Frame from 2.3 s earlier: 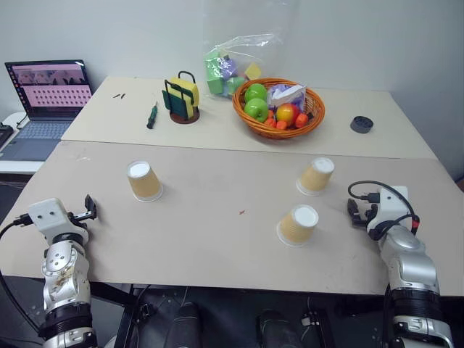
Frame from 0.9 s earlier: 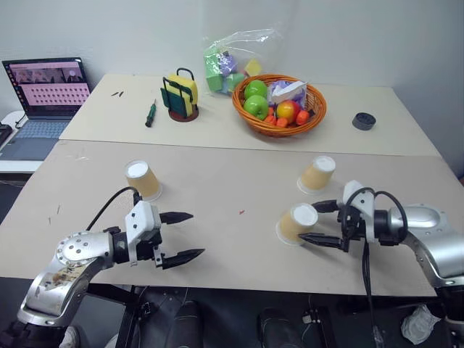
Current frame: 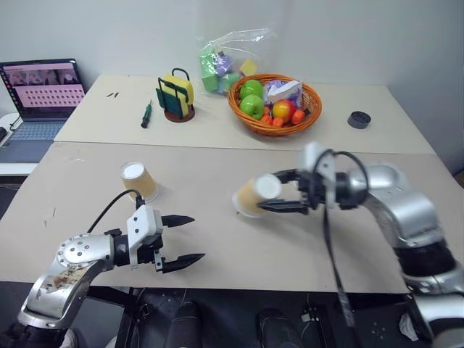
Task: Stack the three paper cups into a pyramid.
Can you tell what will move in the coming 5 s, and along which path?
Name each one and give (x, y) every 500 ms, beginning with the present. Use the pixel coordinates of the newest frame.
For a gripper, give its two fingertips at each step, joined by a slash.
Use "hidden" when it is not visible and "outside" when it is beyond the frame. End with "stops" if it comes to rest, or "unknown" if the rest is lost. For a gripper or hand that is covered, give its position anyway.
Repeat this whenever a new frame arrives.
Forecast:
brown paper cup: (256, 195) (228, 198) (220, 200) (215, 200) stops
brown paper cup: hidden hidden hidden (312, 173) (310, 170) (305, 167) (284, 184) (264, 201) (251, 205) stops
left gripper: (195, 220)/(206, 254) (197, 219)/(208, 252) (196, 218)/(208, 250) (192, 210)/(205, 241) (192, 205)/(206, 235) (190, 205)/(204, 234) (190, 205)/(205, 235) (190, 206)/(205, 235) (189, 207)/(205, 237) (159, 209)/(182, 231) (123, 195)/(153, 206)
right gripper: (256, 205)/(267, 177) (244, 204)/(249, 175) (267, 207)/(271, 179) (310, 199)/(330, 179) (310, 170)/(335, 154) (291, 164)/(313, 147) (273, 187)/(288, 165) (255, 210)/(264, 182) (242, 218)/(248, 186) (247, 194)/(255, 162) (257, 173)/(271, 142)

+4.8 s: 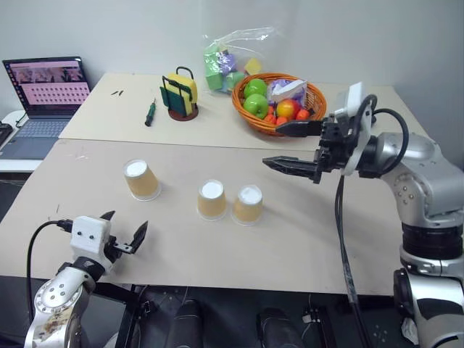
brown paper cup: (141, 181) (149, 177) (148, 173) (166, 165) (215, 159) (231, 171) stops
left gripper: (115, 210)/(148, 220) (133, 173)/(162, 186) (141, 159)/(168, 168) (161, 151)/(183, 156) (223, 144)/(237, 152) (242, 156)/(253, 169) (243, 157)/(253, 173) (241, 159)/(252, 179) (240, 161)/(251, 185) (243, 145)/(256, 171) (187, 79)/(210, 87)
right gripper: (262, 160)/(275, 130) (249, 192)/(265, 161) (246, 205)/(262, 173) (248, 208)/(262, 178) (255, 208)/(272, 181) (263, 204)/(281, 178) (265, 202)/(283, 176) (265, 201)/(284, 176) (267, 200)/(285, 175) (266, 201)/(285, 176) (281, 200)/(301, 176)

